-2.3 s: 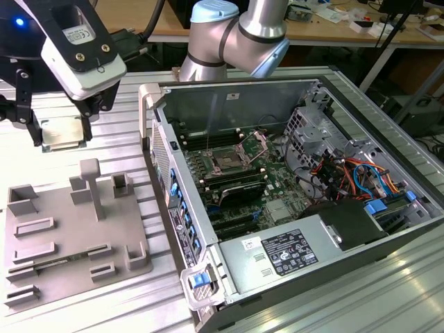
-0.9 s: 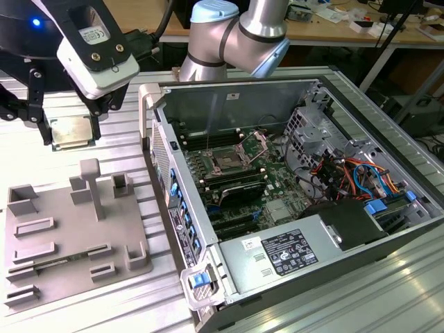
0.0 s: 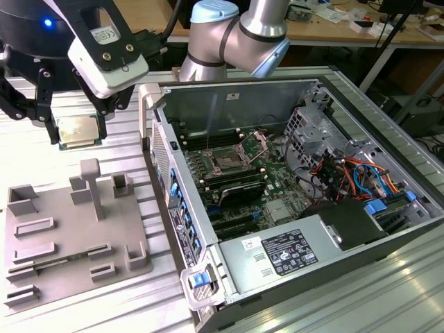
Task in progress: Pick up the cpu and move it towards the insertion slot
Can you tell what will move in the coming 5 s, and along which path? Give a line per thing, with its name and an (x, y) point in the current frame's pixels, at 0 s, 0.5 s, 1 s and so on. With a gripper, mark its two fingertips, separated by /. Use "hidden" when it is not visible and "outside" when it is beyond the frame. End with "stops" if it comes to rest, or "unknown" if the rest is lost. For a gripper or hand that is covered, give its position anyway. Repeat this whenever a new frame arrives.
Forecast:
square silver CPU chip: (78, 133) (81, 132) (85, 132) (90, 131) (107, 129) (116, 128) (120, 128) (123, 127) (126, 127) (129, 127) (132, 127)
gripper: (102, 142)/(63, 148) (105, 142)/(66, 148) (107, 141)/(68, 147) (111, 141)/(73, 147) (129, 138)/(93, 144) (136, 137)/(100, 143) (139, 137)/(103, 142) (142, 136)/(106, 142) (145, 136)/(109, 141) (148, 136)/(113, 141) (150, 135)/(115, 141)

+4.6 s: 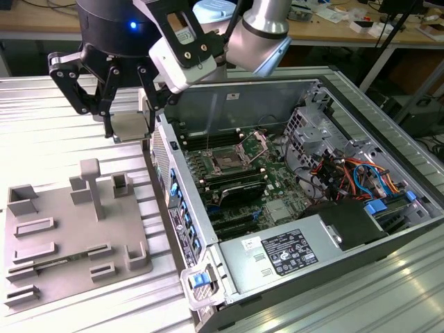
square silver CPU chip: (130, 127) (132, 126) (135, 126) (137, 126) (140, 126) (143, 125) (145, 125) (148, 125) (151, 124) (153, 124) (155, 124)
gripper: (148, 135)/(113, 141) (150, 135)/(116, 141) (153, 135)/(118, 140) (155, 135)/(120, 140) (157, 134)/(123, 140) (159, 134)/(126, 139) (162, 133)/(128, 139) (164, 133)/(131, 138) (166, 133)/(133, 138) (169, 132)/(136, 138) (171, 132)/(139, 137)

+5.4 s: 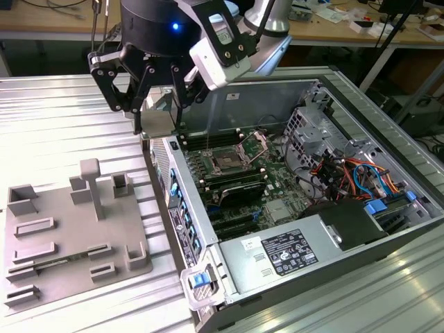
square silver CPU chip: (157, 123) (160, 123) (162, 123) (165, 123) (168, 123) (170, 122) (173, 122) (175, 121) (177, 121) (179, 121) (181, 121)
gripper: (173, 132)/(141, 137) (175, 132)/(143, 137) (178, 131)/(146, 136) (180, 131)/(148, 136) (182, 131)/(150, 136) (184, 130)/(153, 135) (187, 130)/(156, 135) (189, 130)/(158, 134) (191, 129)/(160, 134) stops

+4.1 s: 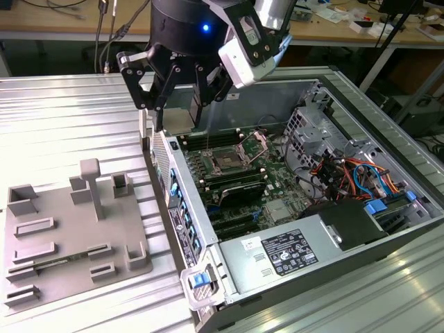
square silver CPU chip: (178, 121) (179, 121) (181, 121) (183, 121) (185, 121) (186, 121) (187, 121) (189, 121) stops
gripper: (191, 129)/(160, 134) (192, 130)/(161, 134) (194, 129)/(163, 134) (195, 129)/(165, 134) (198, 129)/(168, 134) (199, 129)/(169, 134) (201, 129)/(171, 133) (202, 129)/(172, 133) (203, 128)/(173, 133) stops

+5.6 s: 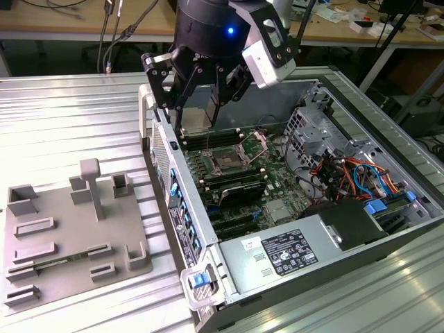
square silver CPU chip: (194, 121) (196, 120) (198, 120) (199, 119) (201, 119) (203, 118) (204, 117) (206, 115) (213, 113) (219, 112) (224, 112)
gripper: (207, 128)/(178, 133) (208, 128)/(179, 133) (210, 128)/(181, 132) (212, 128)/(183, 132) (214, 127)/(185, 132) (215, 126)/(186, 131) (216, 124)/(188, 128) (217, 122)/(189, 126) (221, 120)/(194, 124) (231, 118)/(204, 122) (235, 118)/(208, 122)

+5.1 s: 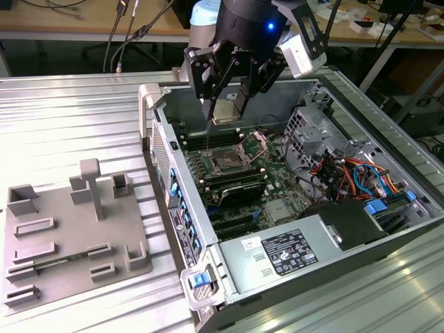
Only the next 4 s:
square silver CPU chip: (225, 112) (226, 112) (228, 111) (235, 110) (242, 109) (250, 109) (260, 108) stops
gripper: (235, 118)/(208, 122) (235, 118)/(208, 122) (235, 118)/(209, 122) (242, 117)/(217, 121) (249, 116)/(224, 120) (257, 114)/(233, 118) (267, 113)/(243, 117) stops

